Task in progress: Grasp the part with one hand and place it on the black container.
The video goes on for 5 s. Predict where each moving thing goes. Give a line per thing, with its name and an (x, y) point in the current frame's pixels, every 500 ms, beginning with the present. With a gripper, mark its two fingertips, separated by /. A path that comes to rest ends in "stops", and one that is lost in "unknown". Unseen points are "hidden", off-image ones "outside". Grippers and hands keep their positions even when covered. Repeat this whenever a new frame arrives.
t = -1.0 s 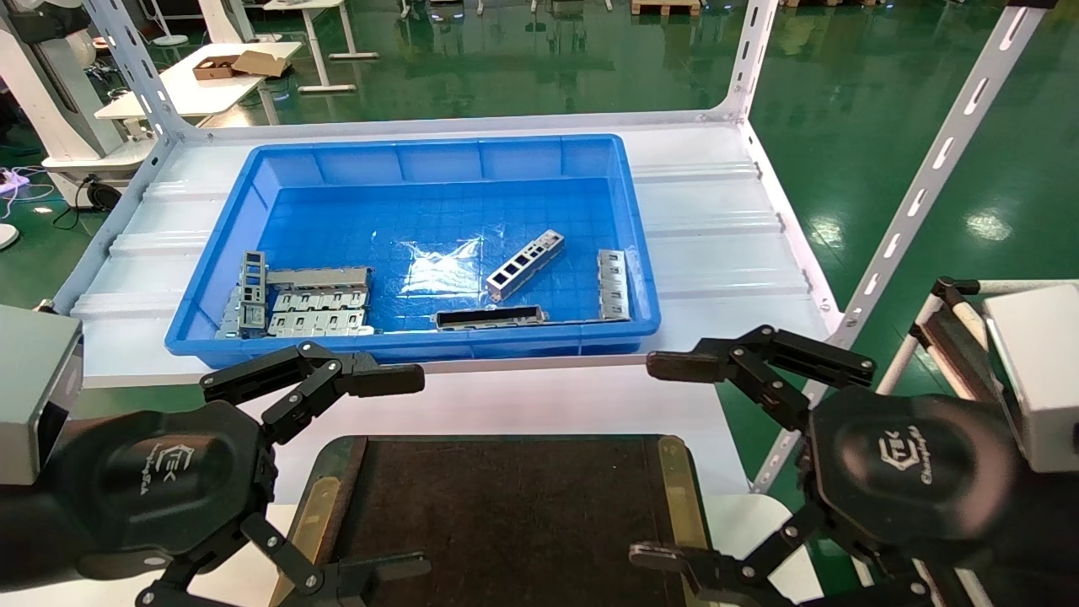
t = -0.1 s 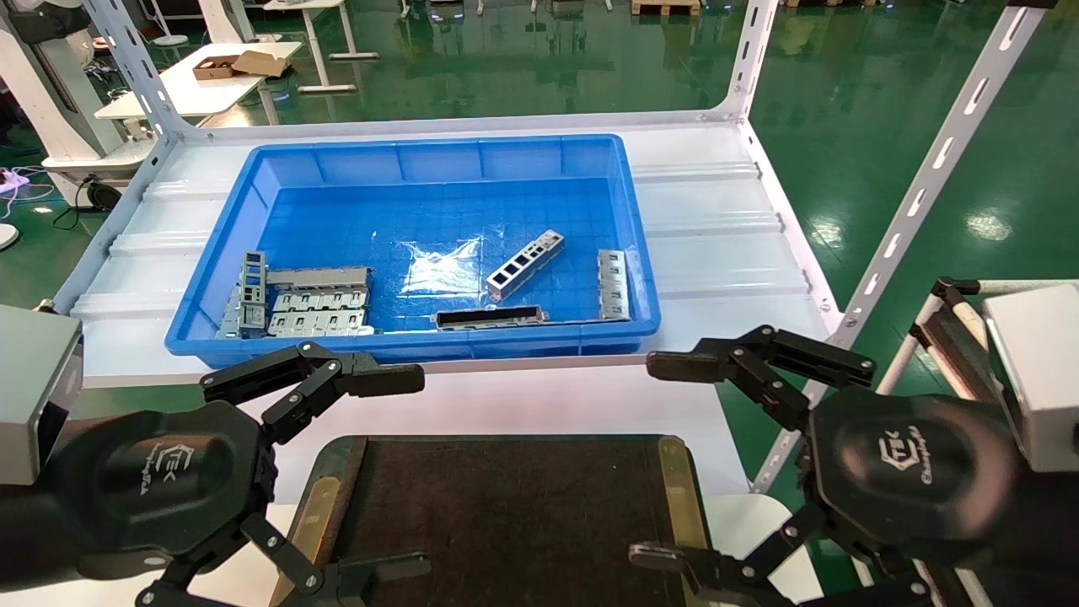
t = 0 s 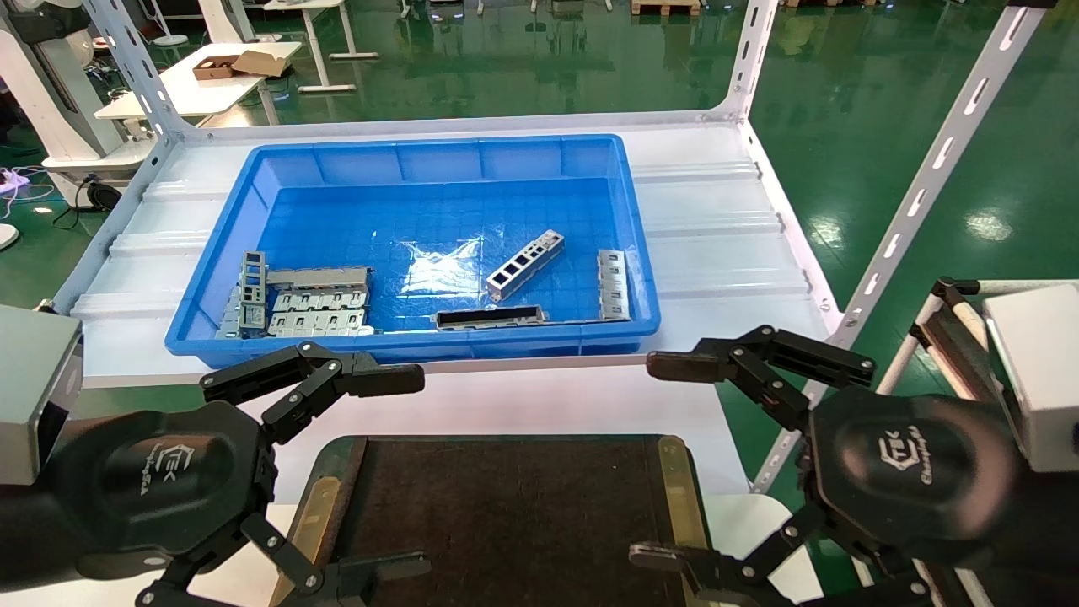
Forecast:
perforated silver metal bracket: (524, 265) (524, 265) (524, 265) (524, 265) (524, 265) (524, 265) (527, 263) (533, 260) (524, 206) (583, 192) (599, 300)
robot's left gripper: (364, 537)/(371, 384) (429, 450)/(415, 335) (496, 290)/(460, 226) (538, 234)/(494, 193) (534, 258)/(490, 223) (531, 272)/(490, 242) (527, 275)/(499, 255) (523, 259)/(510, 251) (521, 208)/(511, 202) (553, 201)/(544, 194) (559, 302)/(552, 292)
robot's right gripper: (655, 529)/(663, 383) (655, 529)/(663, 383) (655, 529)/(663, 383) (655, 529)/(663, 383) (655, 529)/(663, 383) (650, 522)/(658, 387) (637, 494)/(644, 405) (630, 462)/(633, 430) (629, 450)/(630, 442) stops

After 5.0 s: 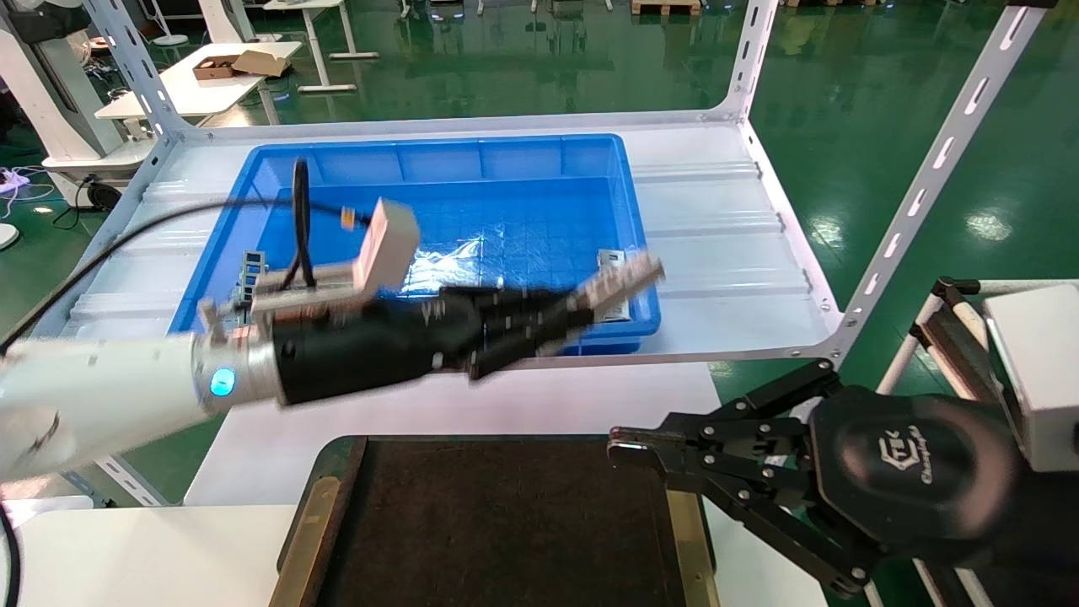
perforated silver metal bracket: (599, 300) (595, 457) (554, 491) (541, 493) (534, 489) (529, 489) (528, 496) stops
robot's left gripper: (559, 302)/(552, 292) (557, 451)/(549, 440) (537, 497)/(527, 492) (523, 491)/(513, 491) (525, 485)/(515, 487) (522, 494)/(512, 496) (522, 506)/(512, 509) (532, 490)/(514, 493) (551, 481)/(516, 475) (552, 519)/(507, 488) (525, 549)/(487, 495)
robot's right gripper: (629, 449)/(630, 442) (629, 449)/(630, 442) (629, 449)/(630, 442) (629, 449)/(630, 442) (629, 449)/(630, 442) (629, 449)/(630, 442) (629, 450)/(630, 442) (630, 463)/(633, 430) (637, 495)/(644, 404) (651, 522)/(659, 387) (655, 529)/(663, 383)

